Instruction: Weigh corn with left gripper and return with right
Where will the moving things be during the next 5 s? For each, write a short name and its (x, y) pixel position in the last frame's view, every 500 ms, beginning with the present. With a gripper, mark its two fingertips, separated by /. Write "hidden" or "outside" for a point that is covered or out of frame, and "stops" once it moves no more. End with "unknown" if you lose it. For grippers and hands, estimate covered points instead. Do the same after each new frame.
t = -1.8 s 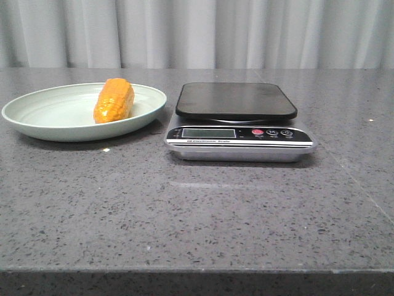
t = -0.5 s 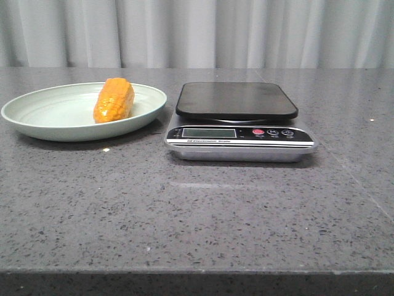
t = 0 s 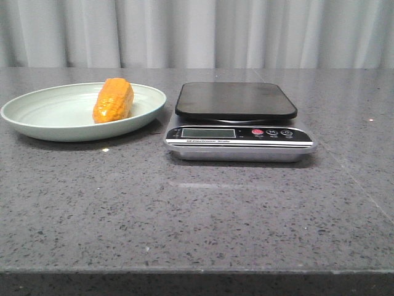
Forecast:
orange corn cob: (114, 101) (114, 101) (114, 101) (114, 101) (114, 101) (118, 90) (172, 74) (227, 74) (232, 80) stops
left gripper: outside outside outside (20, 36)/(79, 32) (84, 95)/(139, 96) (98, 110)/(142, 106) (153, 94)/(196, 92) (205, 88)/(254, 84) (206, 79)/(264, 73) outside outside

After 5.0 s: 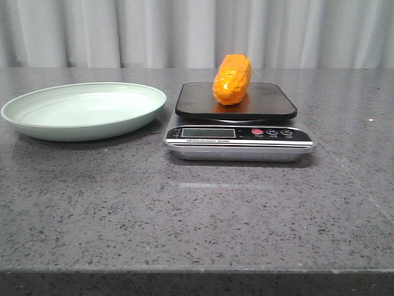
orange corn cob: (232, 80) (232, 80) (232, 80) (232, 80) (232, 80) (232, 80) (232, 80) (231, 79) (204, 60) (172, 51) (119, 91)
right gripper: outside outside outside outside outside outside outside (222, 1)/(278, 18) (184, 31)/(235, 34) (143, 61)/(192, 54) (90, 93)/(149, 92)

